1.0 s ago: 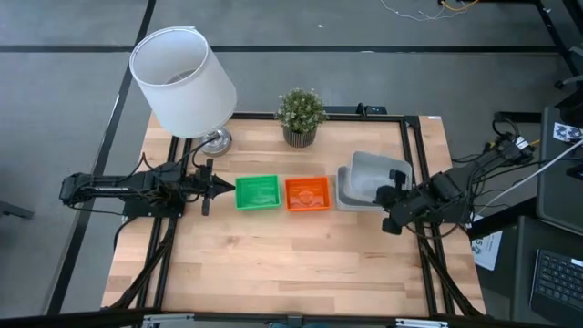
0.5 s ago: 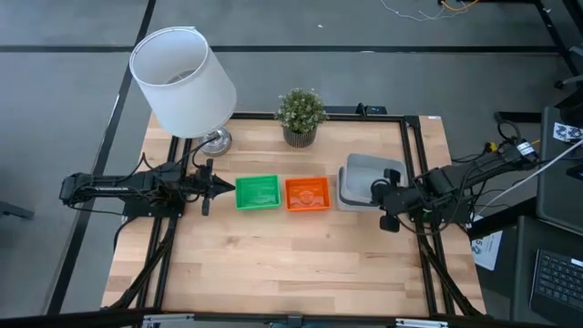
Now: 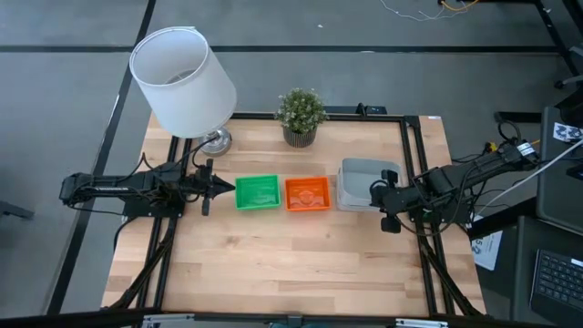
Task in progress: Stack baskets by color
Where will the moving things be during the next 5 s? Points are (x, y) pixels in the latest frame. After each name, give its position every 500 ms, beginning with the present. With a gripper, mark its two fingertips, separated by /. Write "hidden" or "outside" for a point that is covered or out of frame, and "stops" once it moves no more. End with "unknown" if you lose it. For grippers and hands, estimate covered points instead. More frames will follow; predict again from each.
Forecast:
robot's right gripper: (370, 205)/(370, 204) (371, 207)/(371, 200) (370, 204)/(370, 198) (369, 209)/(369, 208) (364, 212)/(364, 203) (355, 212)/(355, 204) (341, 215)/(340, 206) (357, 210)/(356, 202) (367, 205)/(366, 196) (372, 202)/(371, 193) (372, 202)/(371, 194)

